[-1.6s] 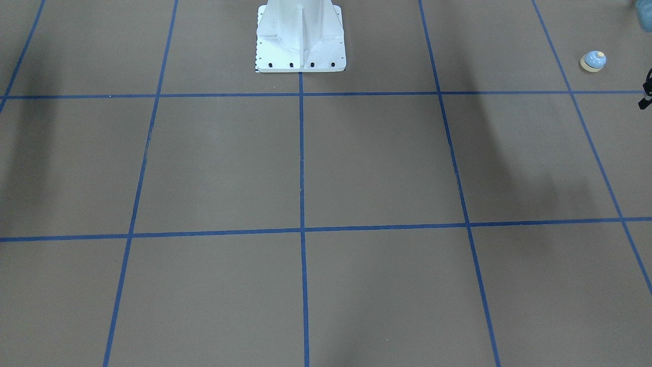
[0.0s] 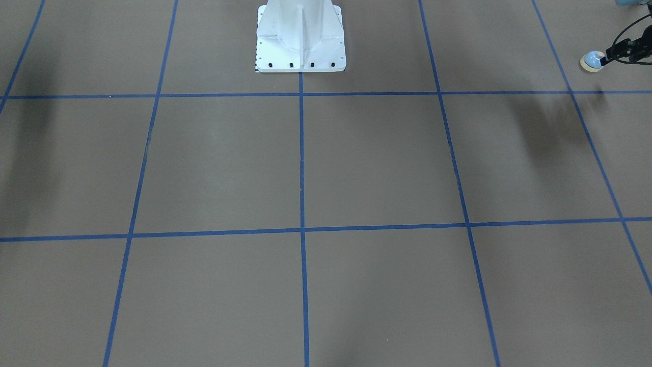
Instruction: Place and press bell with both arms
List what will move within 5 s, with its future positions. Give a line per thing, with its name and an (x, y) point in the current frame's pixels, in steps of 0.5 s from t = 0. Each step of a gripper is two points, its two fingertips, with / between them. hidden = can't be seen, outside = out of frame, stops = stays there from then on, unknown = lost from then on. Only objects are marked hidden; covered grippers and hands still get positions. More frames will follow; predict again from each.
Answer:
small blue bell: (593, 61) (593, 61) (593, 61) (593, 61) (593, 61) (592, 62) (591, 63) (587, 64) (570, 67) (526, 104) (436, 134)
robot's left gripper: (628, 62)/(602, 63) (620, 57)/(595, 59) (611, 61)/(586, 62) (605, 60)/(580, 60) (605, 60)/(580, 59) (604, 61)/(579, 61) (599, 61)/(581, 61) (594, 65)/(576, 64) (575, 66)/(558, 63) (532, 103)/(514, 103) (433, 139)/(410, 141)

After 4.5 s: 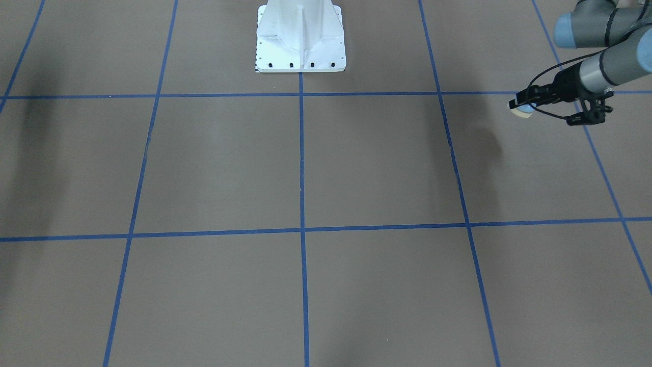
small blue bell: (523, 107) (430, 136) (338, 164) hidden hidden hidden hidden hidden (301, 173) stops
robot's left gripper: (527, 106)/(509, 106) (424, 141)/(401, 143) (352, 159)/(326, 160) (321, 172)/(295, 173) (319, 172)/(294, 173) (315, 170)/(291, 171) (312, 169)/(288, 170) (316, 171)/(285, 172) (318, 170)/(282, 169) (394, 166)/(358, 164) (467, 161)/(433, 156)
robot's right gripper: outside outside outside outside outside outside outside outside (21, 159)/outside (141, 175)/(100, 177) (263, 166)/(234, 165)

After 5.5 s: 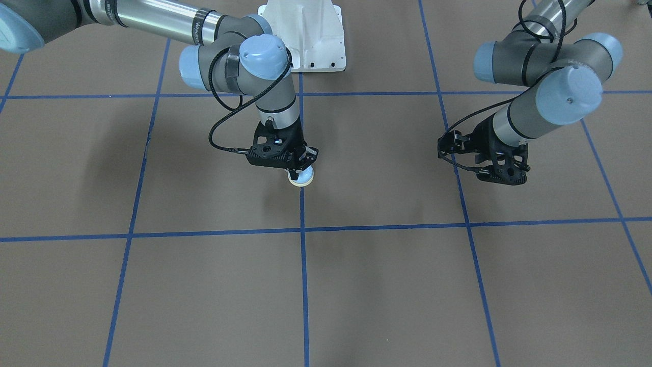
robot's left gripper: (473, 160)/(439, 154) (473, 160)/(439, 155) (474, 160)/(440, 155) (474, 161)/(440, 155) (474, 160)/(440, 155) (484, 157)/(449, 151) (554, 151)/(520, 141) (647, 135)/(612, 123) outside outside outside
robot's right gripper: (295, 177)/(295, 177) (299, 169)/(299, 169) (299, 166)/(299, 166) (299, 163)/(299, 163) (273, 153)/(273, 153) (175, 158)/(175, 158) (9, 162)/(9, 162) outside outside outside outside

